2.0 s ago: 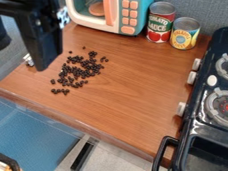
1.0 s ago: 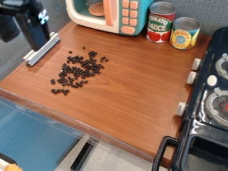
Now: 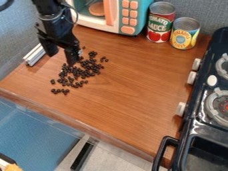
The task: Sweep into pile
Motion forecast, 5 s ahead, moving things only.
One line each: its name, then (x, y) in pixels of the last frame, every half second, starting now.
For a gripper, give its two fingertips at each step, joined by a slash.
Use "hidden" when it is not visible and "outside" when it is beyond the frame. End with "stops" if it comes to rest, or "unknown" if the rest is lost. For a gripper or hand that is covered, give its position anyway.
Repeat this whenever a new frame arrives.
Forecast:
silver metal bar: (42, 49) (42, 49) (42, 49) (42, 49) (42, 49) (42, 50) (42, 50) (41, 53) (41, 56) (50, 60) (62, 62)
black robot gripper: (52, 55)/(72, 65) (46, 44)/(66, 52) (40, 44)/(59, 50) (34, 44)/(52, 50) (35, 46)/(50, 51) (35, 48)/(47, 53) (35, 50)/(45, 54) (34, 53)/(44, 58) (34, 56)/(45, 61) (43, 59)/(53, 64) (55, 62)/(66, 67)

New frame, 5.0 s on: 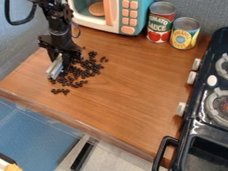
silver metal bar: (62, 62) (71, 63) (83, 64) (95, 68) (104, 69) (78, 45) (53, 45) (40, 57) (37, 69) (39, 72) (44, 72)
dark coffee beans: (80, 71) (83, 73) (89, 75) (97, 77) (106, 79) stops
black robot gripper: (55, 62)/(66, 67) (63, 63)/(75, 68) (76, 65)/(88, 69) (87, 69)/(100, 73) (97, 70)/(109, 74) (69, 45)/(81, 49) (45, 45)/(57, 50) (32, 58)/(44, 63) (29, 70)/(40, 75) (30, 74)/(42, 78) (37, 75)/(50, 76)

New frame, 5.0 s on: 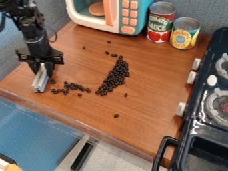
silver metal bar: (44, 72) (55, 72) (64, 73) (72, 74) (81, 75) (93, 79) (94, 71) (72, 44) (55, 37) (54, 39) (59, 42)
dark coffee beans: (106, 79) (106, 79) (107, 79) (109, 80) (110, 80) (113, 82) (116, 83) stops
black robot gripper: (37, 75)/(50, 76) (48, 75)/(60, 77) (57, 76)/(69, 78) (66, 78)/(78, 80) (74, 80)/(87, 81) (87, 84)/(100, 85) (87, 74)/(101, 75) (65, 46)/(78, 48) (49, 37)/(59, 42) (49, 37)/(56, 44) (54, 41)/(61, 47)

